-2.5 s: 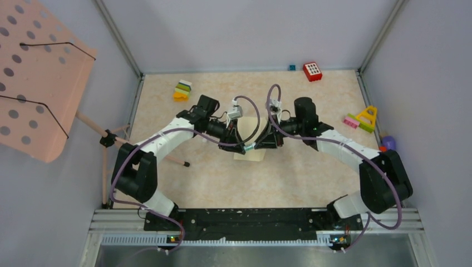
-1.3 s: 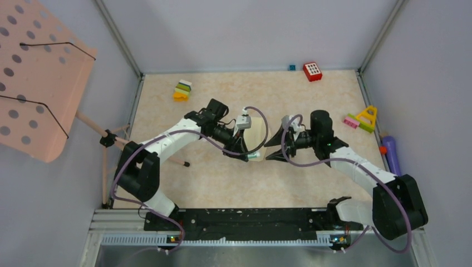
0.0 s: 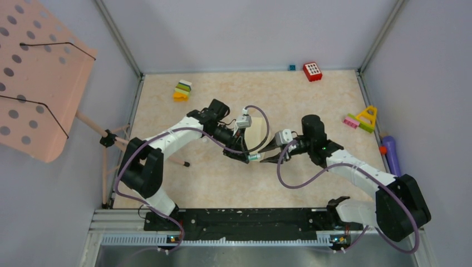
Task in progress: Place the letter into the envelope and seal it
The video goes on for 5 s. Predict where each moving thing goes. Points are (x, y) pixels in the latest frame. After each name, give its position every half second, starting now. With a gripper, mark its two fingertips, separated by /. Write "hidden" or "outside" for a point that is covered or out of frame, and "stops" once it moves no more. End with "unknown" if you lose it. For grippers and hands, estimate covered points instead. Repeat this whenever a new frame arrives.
green and white glue stick: (254, 157) (250, 151) (247, 142) (250, 146) (253, 154) (253, 158) (252, 159) (252, 158) (251, 156) (247, 146) (251, 148)
robot's left gripper: (250, 159)/(249, 161) (248, 156)/(248, 159) (243, 142)/(244, 146) (245, 144)/(245, 148) (249, 157)/(248, 160) (249, 159)/(248, 162) (248, 160)/(247, 163) (248, 160)/(248, 163) (247, 158)/(247, 160) (241, 147)/(243, 150) (249, 149)/(249, 153)
robot's right gripper: (259, 161)/(258, 153) (257, 156)/(256, 152) (252, 140)/(253, 138) (259, 144)/(259, 135) (263, 157)/(261, 145) (262, 164)/(259, 155) (259, 162)/(257, 153) (259, 162)/(257, 156) (255, 155)/(254, 152) (247, 144)/(248, 143) (257, 152)/(256, 143)

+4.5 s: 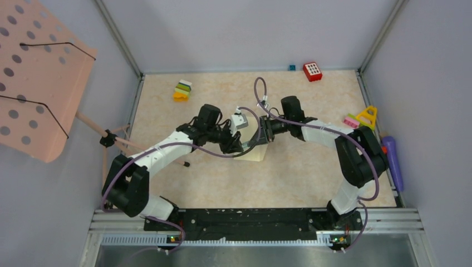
green and white glue stick: (246, 145) (251, 149) (253, 158) (253, 159) (253, 160) (248, 151) (250, 153) (253, 157) (253, 159) (253, 159) (251, 154)
robot's left gripper: (242, 146)/(243, 150) (249, 150)/(249, 153) (249, 160)/(249, 163) (249, 161)/(248, 164) (249, 162)/(248, 164) (246, 156)/(246, 159) (247, 149)/(247, 152) (249, 159)/(249, 162) (249, 159)/(249, 162) (249, 159)/(249, 162) (245, 154)/(245, 157)
robot's right gripper: (247, 145)/(248, 144) (258, 152)/(256, 143) (261, 159)/(259, 149) (259, 162)/(256, 153) (258, 162)/(257, 156) (253, 153)/(252, 150) (252, 152)/(251, 146) (260, 161)/(258, 152) (259, 158)/(258, 151) (259, 159)/(257, 154) (253, 149)/(252, 146)

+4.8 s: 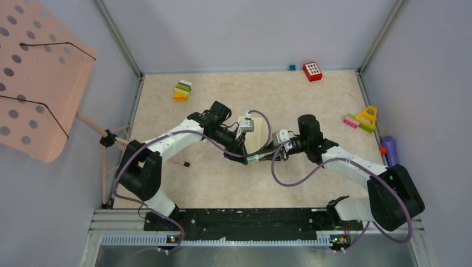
green and white glue stick: (252, 159) (249, 149) (252, 152) (255, 158) (255, 159) (253, 157) (248, 148) (250, 147) (254, 157) stops
robot's left gripper: (248, 159)/(248, 162) (242, 146)/(243, 150) (246, 149)/(247, 153) (251, 160)/(250, 163) (251, 160)/(250, 163) (250, 160)/(250, 163) (242, 147)/(243, 150) (245, 147)/(246, 151) (250, 159)/(250, 162) (250, 164)/(249, 166) (250, 164)/(249, 166)
robot's right gripper: (258, 158)/(257, 155) (252, 143)/(252, 142) (258, 144)/(258, 140) (267, 162)/(264, 152) (261, 162)/(259, 152) (260, 159)/(259, 156) (250, 142)/(250, 141) (254, 147)/(253, 144) (263, 161)/(260, 152) (262, 165)/(259, 157) (261, 164)/(259, 157)

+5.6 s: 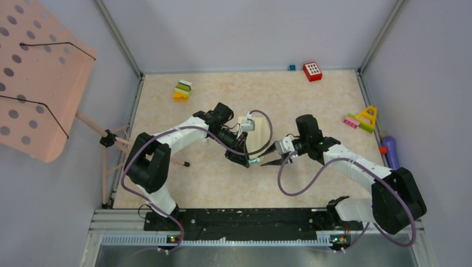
green and white glue stick: (254, 161) (254, 162) (254, 162) (252, 156) (251, 151) (249, 148) (250, 153) (253, 160) (254, 163) (252, 158) (250, 148)
robot's left gripper: (250, 163)/(249, 166) (250, 163)/(250, 166) (250, 164)/(249, 166) (242, 149)/(244, 152) (248, 148)/(249, 152) (247, 152)/(247, 155) (249, 158)/(248, 160) (251, 164)/(250, 166) (251, 167)/(250, 169) (248, 160)/(248, 163) (247, 149)/(248, 152)
robot's right gripper: (260, 165)/(257, 158) (260, 165)/(257, 157) (258, 161)/(257, 158) (249, 142)/(249, 140) (256, 143)/(256, 140) (264, 142)/(269, 122) (261, 162)/(261, 142) (259, 163)/(257, 149) (259, 164)/(258, 159) (255, 154)/(255, 152) (254, 148)/(255, 142)

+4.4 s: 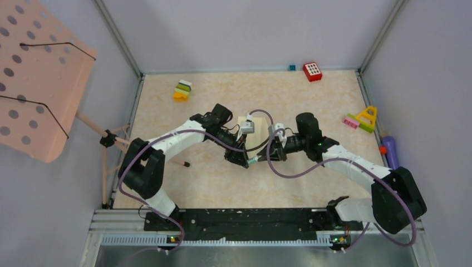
green and white glue stick: (252, 160) (250, 147) (253, 154) (253, 155) (254, 156) (254, 157) (255, 147) (259, 130) (260, 125) (261, 122) (259, 127)
robot's left gripper: (249, 163)/(249, 166) (246, 149)/(247, 152) (251, 156)/(250, 159) (250, 159)/(250, 162) (250, 159)/(250, 163) (250, 161)/(250, 164) (242, 140)/(244, 153) (232, 127)/(237, 131) (232, 137)/(235, 138) (236, 149)/(239, 149) (238, 148)/(242, 148)
robot's right gripper: (257, 158)/(257, 156) (254, 146)/(254, 142) (259, 158)/(258, 146) (254, 160)/(253, 149) (252, 162)/(250, 153) (251, 160)/(251, 156) (252, 152)/(252, 148) (261, 124)/(262, 121) (263, 116)/(265, 114) (261, 126)/(263, 124) (260, 127)/(262, 126)

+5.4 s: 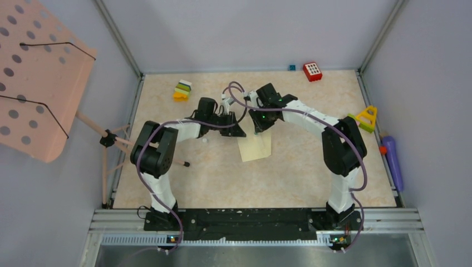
robot's right gripper: (257, 131)/(259, 129) (255, 129)/(257, 127) (252, 131)/(254, 129) (253, 133)/(255, 131) (253, 131)/(256, 129) (252, 129)/(255, 127) (251, 127)/(253, 125) (257, 134)/(259, 132) (256, 137)/(258, 135) (257, 139)/(260, 136) (257, 142)/(260, 140)

